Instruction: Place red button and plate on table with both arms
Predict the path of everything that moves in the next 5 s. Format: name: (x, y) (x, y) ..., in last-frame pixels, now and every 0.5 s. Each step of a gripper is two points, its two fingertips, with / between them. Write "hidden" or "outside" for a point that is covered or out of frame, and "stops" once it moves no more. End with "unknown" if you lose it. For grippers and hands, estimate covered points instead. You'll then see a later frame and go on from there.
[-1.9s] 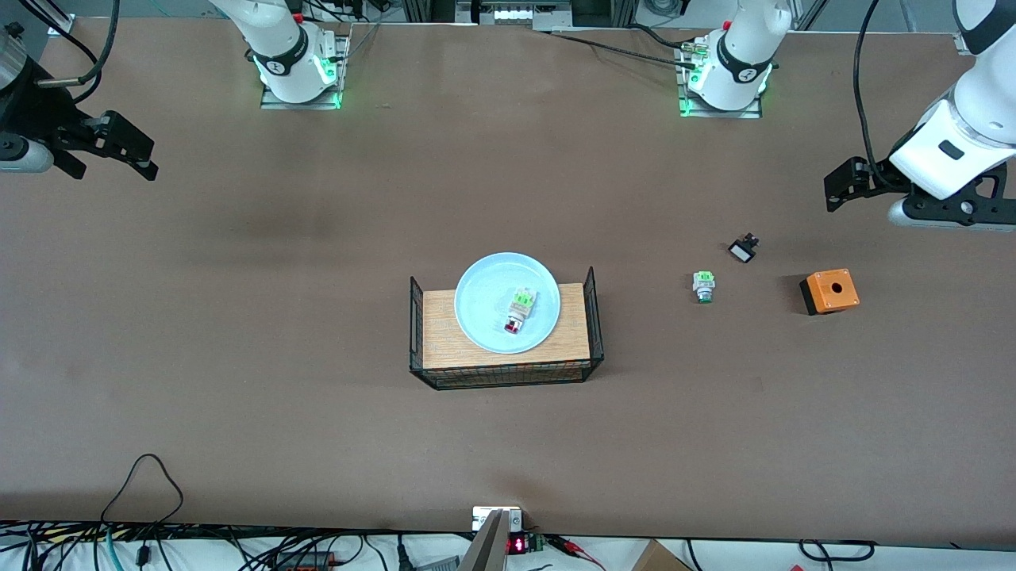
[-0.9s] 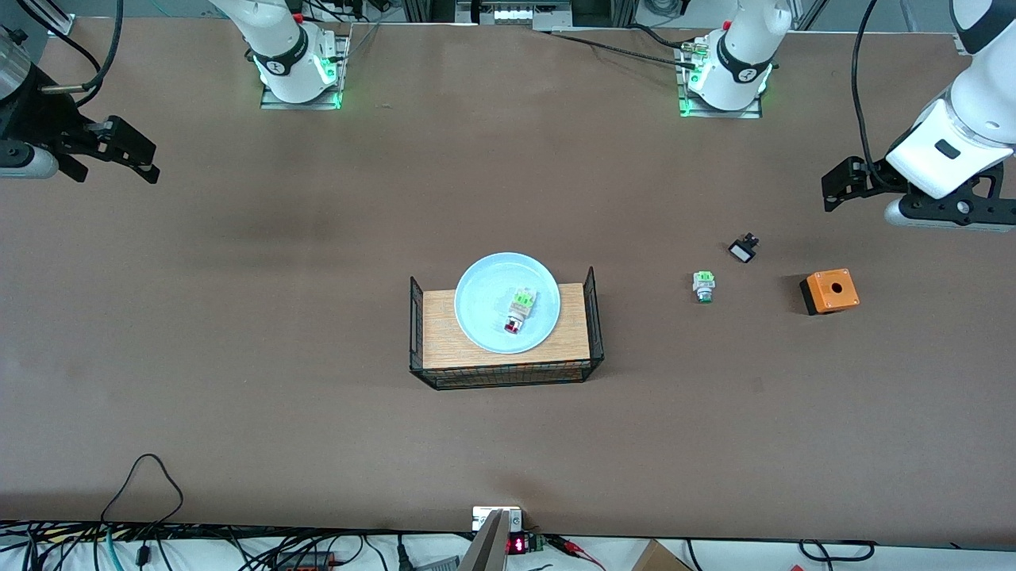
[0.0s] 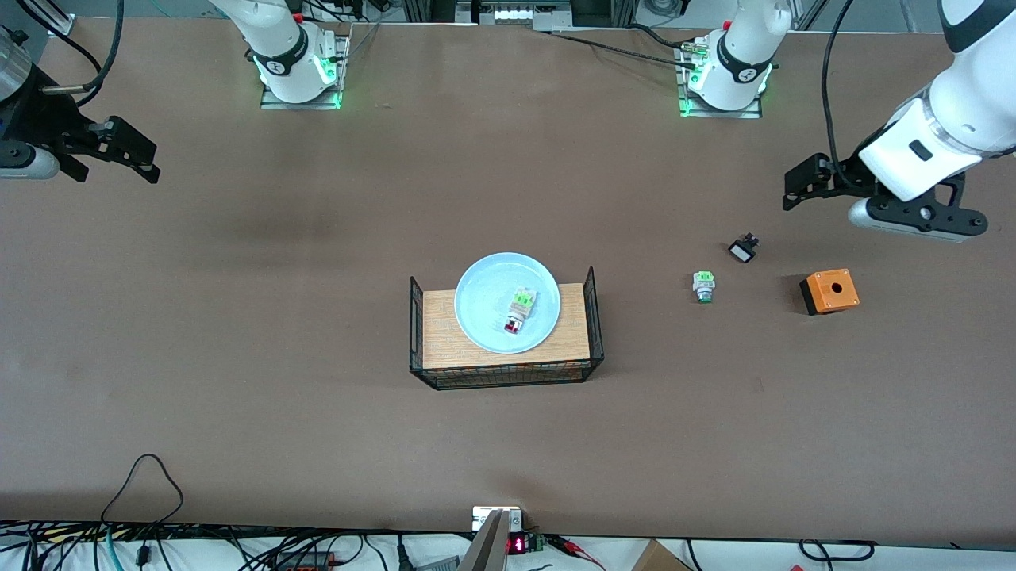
red push button with white and green body: (519, 311) (519, 311) (519, 311) (519, 311) (519, 311) (519, 311) (518, 311) (526, 311) (544, 312) (621, 316) (715, 320)
robot's left gripper: (784, 205)/(846, 215) (700, 198)/(761, 216) (575, 242)/(631, 263) (496, 270)/(544, 294) (500, 285)/(544, 309) (503, 288)/(546, 311) (500, 291)/(541, 314) (507, 303)/(526, 314) (521, 300)/(542, 311) (639, 300)/(664, 307) (738, 307)/(763, 313)
robot's right gripper: (88, 176)/(154, 178) (88, 176)/(154, 178) (88, 176)/(154, 178) (88, 177)/(154, 178) (83, 181)/(149, 183) (90, 190)/(155, 191) (135, 194)/(201, 182) (205, 192)/(265, 171) (251, 201)/(308, 176) (324, 195)/(376, 163) (440, 204)/(476, 169)

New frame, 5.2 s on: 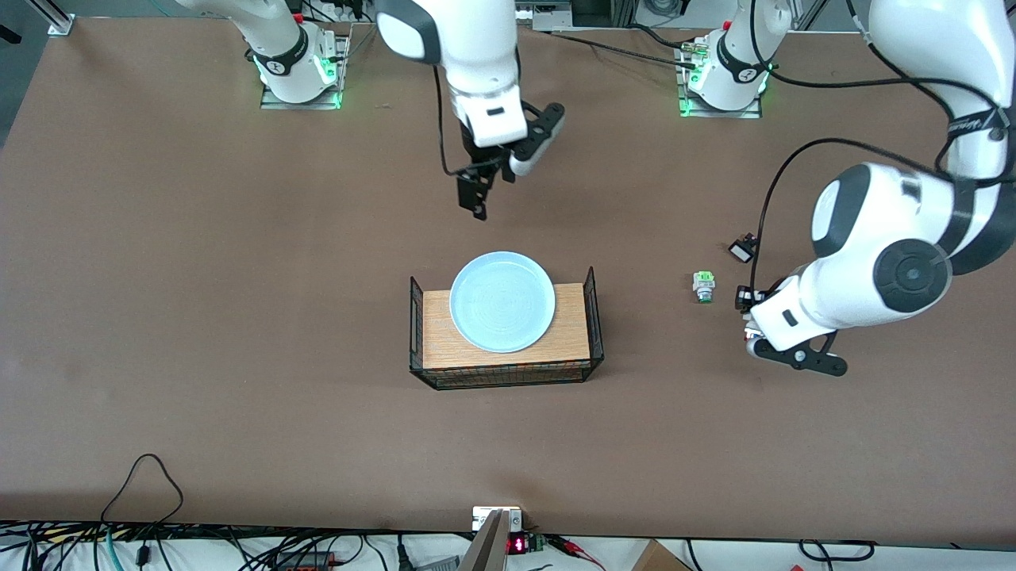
light blue plate: (502, 301) (502, 301) (502, 301) (499, 301) (494, 296) (468, 273) (365, 262) (310, 279) (277, 310) (260, 327) (263, 328)
robot's left gripper: (743, 310)/(766, 315) (724, 319)/(743, 323) (736, 324)/(754, 328) (738, 324)/(757, 328) (739, 315)/(779, 324) (765, 297)/(815, 310) (814, 256)/(878, 267) (829, 226)/(892, 231) (825, 223)/(887, 228) stops
robot's right gripper: (481, 218)/(507, 184) (495, 259)/(514, 226) (500, 270)/(514, 245) (510, 263)/(511, 261) (515, 261)/(515, 260) (506, 217)/(507, 216) (412, 194)/(412, 193) (293, 245)/(294, 244) (267, 274)/(268, 273) (273, 287)/(273, 286) (279, 294)/(283, 286)

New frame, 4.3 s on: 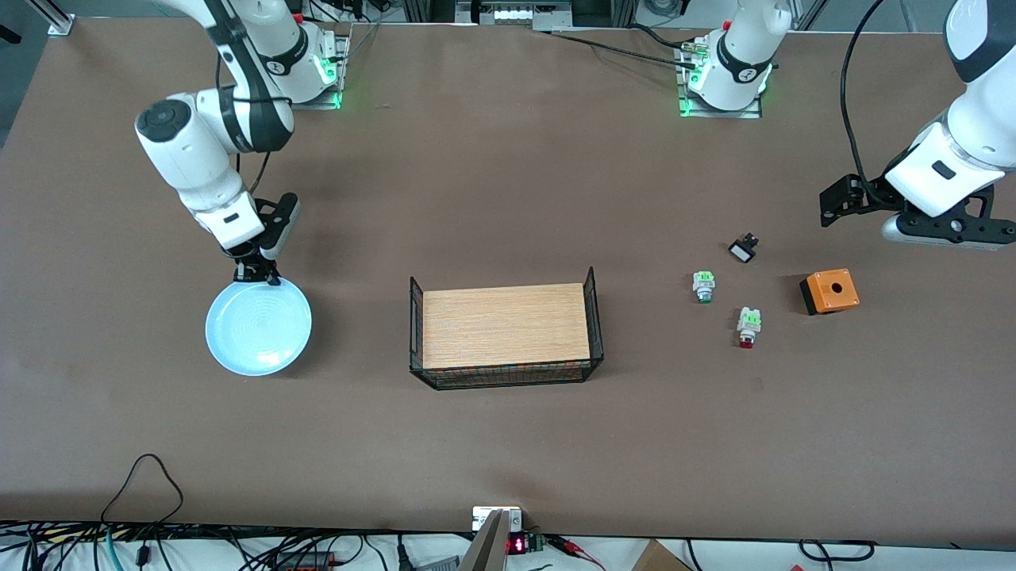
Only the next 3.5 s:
robot's right gripper: (273, 284)/(274, 283) (277, 290)/(278, 288) (272, 306)/(285, 283) (250, 284)/(287, 257) (238, 251)/(281, 237) (185, 217)/(234, 210) (137, 176)/(192, 172) (60, 161)/(128, 161)

